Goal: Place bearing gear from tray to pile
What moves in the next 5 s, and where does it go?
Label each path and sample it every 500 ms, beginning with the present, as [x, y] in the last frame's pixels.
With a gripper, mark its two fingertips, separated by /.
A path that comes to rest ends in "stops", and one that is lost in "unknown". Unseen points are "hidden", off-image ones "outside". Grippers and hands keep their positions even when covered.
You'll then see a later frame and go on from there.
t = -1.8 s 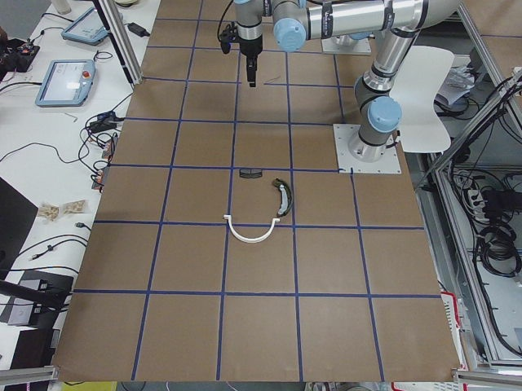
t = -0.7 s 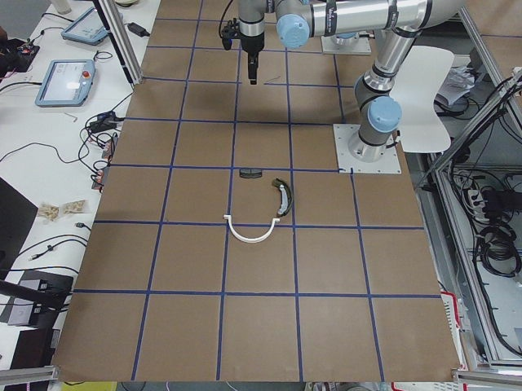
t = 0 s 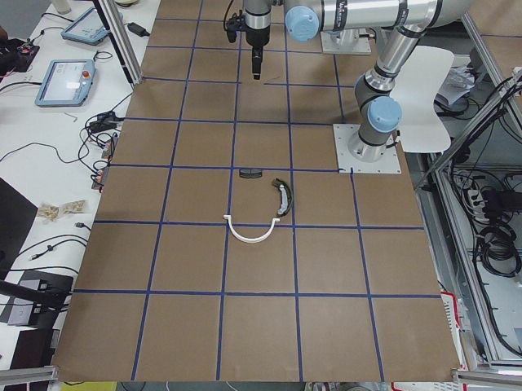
robot's right gripper: outside outside outside outside outside outside outside outside [243, 24]/[242, 21] [253, 58]/[252, 55] [258, 83]/[258, 80]

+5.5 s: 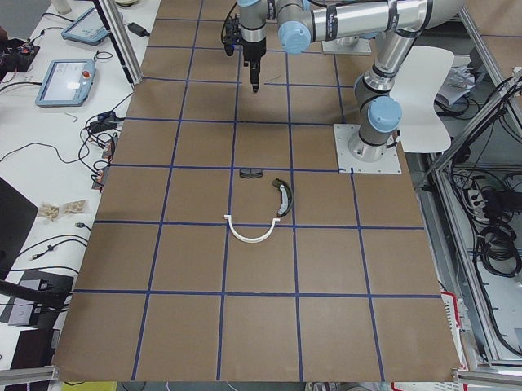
small black bearing gear: [255, 90] [255, 90] [255, 90] [255, 90] [255, 90] [255, 90] [255, 90] [243, 95] [239, 116] [241, 144] [243, 173]
robot's left gripper: [256, 90]/[258, 73] [256, 82]/[257, 66] [256, 80]/[256, 65] [254, 87]/[255, 73] [255, 93]/[256, 80] [257, 95]/[258, 85] [257, 94]/[257, 90] [246, 93]/[247, 90] [234, 115]/[235, 111] [236, 147]/[237, 142] [246, 179]/[246, 174]
robot's right gripper: [249, 72]/[249, 64] [238, 21]/[233, 10] outside outside outside outside outside outside outside outside outside

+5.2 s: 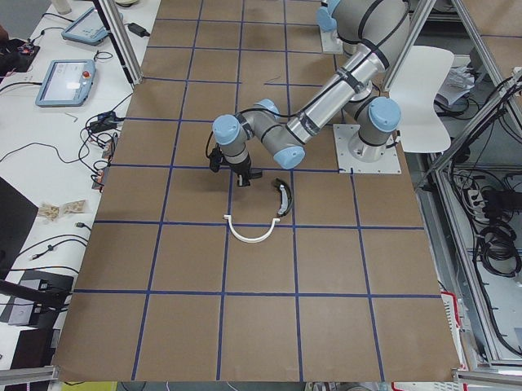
small black bearing gear: [244, 184] [250, 192] stops
small black bearing gear: hidden [239, 5] [244, 30] [250, 59] [254, 77] [256, 83] [257, 89] [258, 91] [258, 91] [258, 91] [252, 100]
robot's left gripper: [249, 188]/[250, 182] [254, 193]/[254, 188] [251, 198]/[253, 182] [243, 188]/[246, 167] [237, 155]/[240, 136] [237, 125]/[239, 108] [243, 103]/[244, 88] [252, 96]/[252, 83] [254, 97]/[255, 84] [257, 98]/[258, 88] [256, 96]/[257, 92]
robot's right gripper: outside [244, 2]/outside [240, 34]/[238, 31] [252, 70]/[251, 67] [259, 84]/[259, 82] [248, 68]/[248, 59] [253, 22]/[251, 11] outside outside outside outside

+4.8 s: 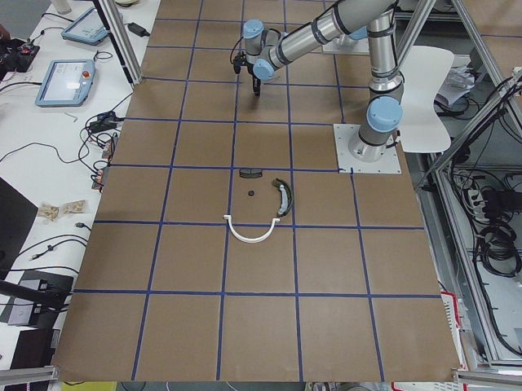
small black bearing gear: [258, 91] [245, 110] [233, 129] [235, 153] [241, 178] [247, 201] [250, 201] stops
robot's left gripper: [258, 97]/[258, 91] [250, 99]/[250, 95] [234, 126]/[234, 122] [237, 171]/[237, 166] [248, 197]/[248, 192] [250, 201]/[250, 195] [252, 203]/[251, 197] [251, 205]/[249, 185] [235, 174]/[237, 153] [232, 123]/[234, 104] [240, 88]/[243, 71]

